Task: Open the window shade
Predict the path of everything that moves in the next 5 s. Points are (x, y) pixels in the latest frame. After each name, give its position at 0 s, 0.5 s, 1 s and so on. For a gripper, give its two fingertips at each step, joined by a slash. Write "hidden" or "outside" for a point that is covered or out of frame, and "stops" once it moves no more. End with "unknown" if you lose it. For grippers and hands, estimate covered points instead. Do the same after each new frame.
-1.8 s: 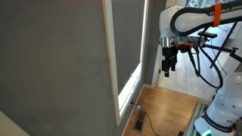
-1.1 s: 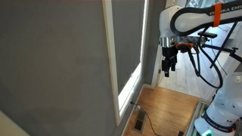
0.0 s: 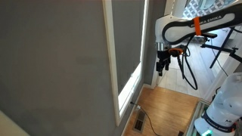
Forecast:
gripper: (167, 70)/(161, 75) (158, 71)/(154, 77) (153, 78)/(150, 83) (152, 79)/(149, 83) (149, 80)/(147, 85) (143, 83)/(141, 87) (138, 85)/(135, 89) (137, 85)/(135, 90) (135, 88)/(133, 93) (135, 89)/(132, 93) (134, 90)/(132, 93)

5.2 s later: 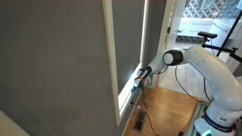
gripper: (134, 91)/(132, 93) (133, 91)/(132, 92) (133, 91)/(132, 92) (134, 90)/(132, 93) (134, 91)/(132, 93) (134, 90)/(133, 93) (134, 91)/(134, 92) (135, 89)/(133, 92) (134, 86)/(133, 89) stops

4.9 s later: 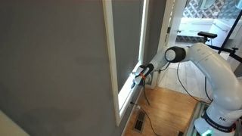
gray window shade: (127, 40) (128, 41) (131, 42) (136, 43) (138, 45) (134, 45) (131, 44) (128, 44) (129, 45) (131, 45) (135, 46)
gripper: (132, 88)/(132, 88) (134, 89)/(134, 89) (139, 91)/(139, 91) (143, 92)/(143, 92) (145, 97)/(145, 97) (140, 96)/(140, 96) (138, 92)/(138, 93) (141, 92)/(141, 92) (145, 95)/(145, 95) (145, 97)/(145, 97) (144, 97)/(144, 97)

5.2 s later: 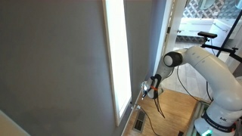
gray window shade: (137, 46) (136, 47) (136, 47) (135, 42) (133, 37) (132, 32) (131, 26) (131, 22) (131, 19) (130, 19) (128, 23)
gripper: (143, 97)/(143, 97) (144, 99)/(144, 99) (143, 97)/(142, 98) (140, 94)/(140, 94) (141, 86)/(140, 86) (139, 77)/(139, 77) (139, 66)/(139, 67) (138, 57)/(138, 57) (137, 54)/(137, 54) (135, 56)/(135, 56) (134, 61)/(133, 61)

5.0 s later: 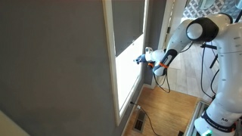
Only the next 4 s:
gripper: (134, 61)/(133, 61) (133, 66)/(133, 66) (132, 67)/(132, 67) (132, 67)/(132, 67) (133, 69)/(132, 71) (137, 74)/(135, 79) (143, 78)/(140, 83) (147, 74)/(143, 78) (152, 73)/(146, 77)

